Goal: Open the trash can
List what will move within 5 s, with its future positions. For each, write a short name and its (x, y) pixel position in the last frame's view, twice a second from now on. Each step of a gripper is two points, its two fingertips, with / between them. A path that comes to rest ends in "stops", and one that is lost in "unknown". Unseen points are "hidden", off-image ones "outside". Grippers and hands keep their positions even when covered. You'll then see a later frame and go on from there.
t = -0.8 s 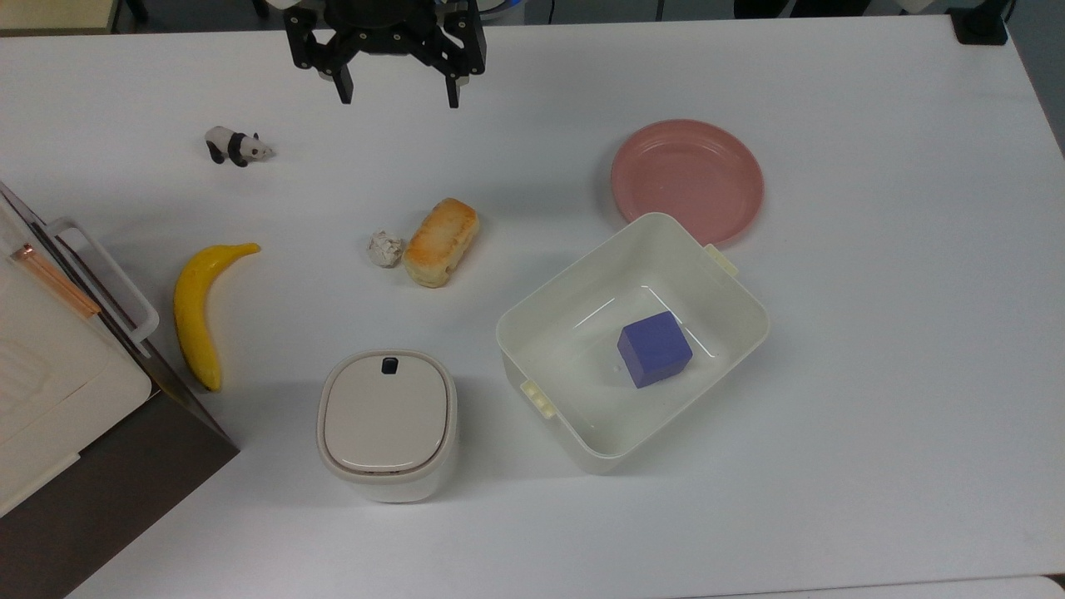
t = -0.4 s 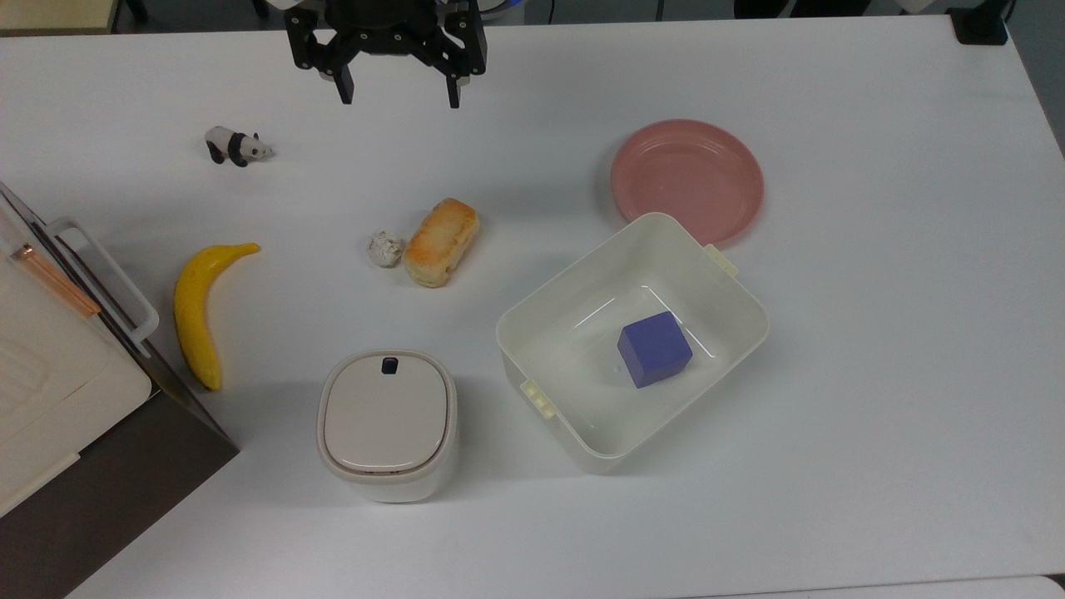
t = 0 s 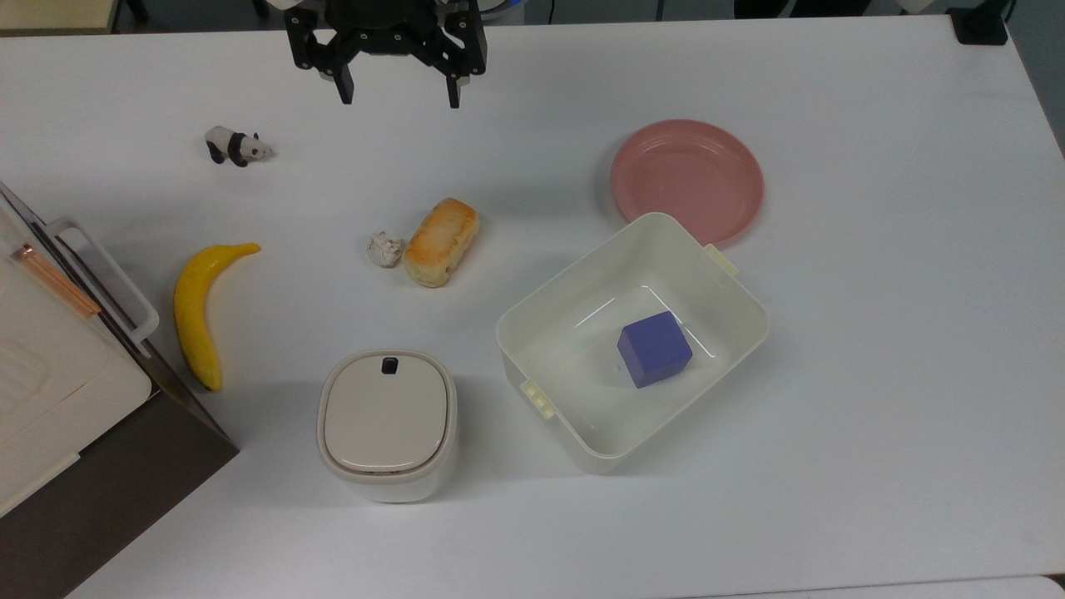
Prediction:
gripper: (355, 99)/(451, 102) (355, 99)/(451, 103) (355, 99)/(452, 102) (354, 101)/(452, 101) (355, 102)/(452, 102) (355, 104)/(452, 102) (375, 127)/(433, 125) (402, 226)/(402, 226) (400, 293)/(401, 293) (393, 351)/(394, 351) (391, 381)/(392, 381)

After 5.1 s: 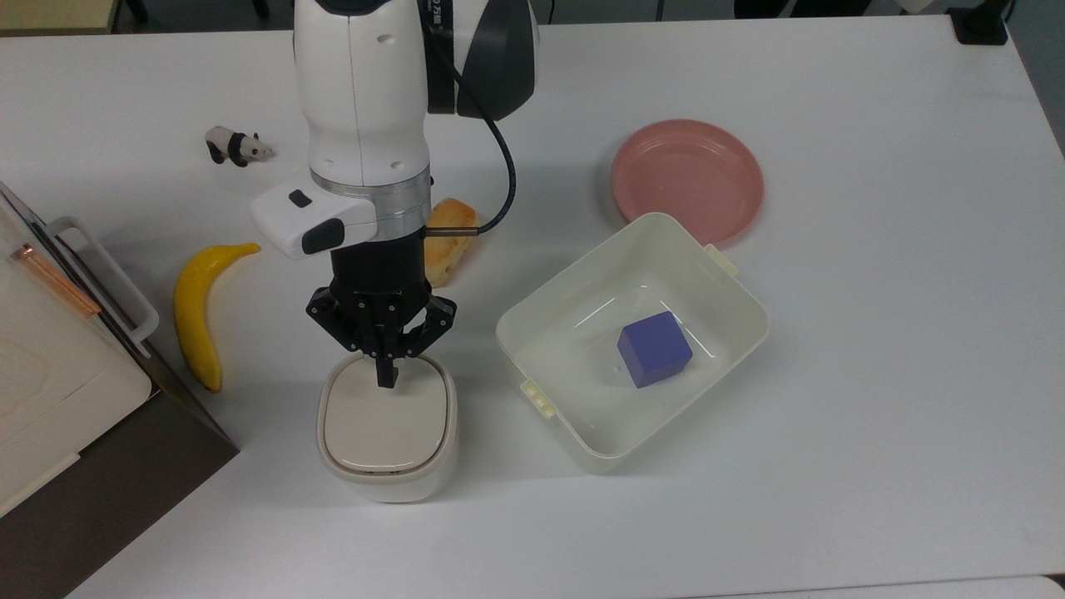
white trash can lid: (386, 413) (386, 413) (386, 413) (386, 413) (386, 413) (382, 416) (375, 438) stops
gripper: (389, 381)/(390, 381) (389, 367)/(390, 367) (391, 365)/(391, 365) (389, 365)/(389, 365) (389, 366)/(390, 366) (383, 366)/(384, 366) (383, 276)/(384, 276) (415, 124)/(416, 124) (390, 128)/(444, 125) (348, 113)/(444, 111) (333, 99)/(434, 104)

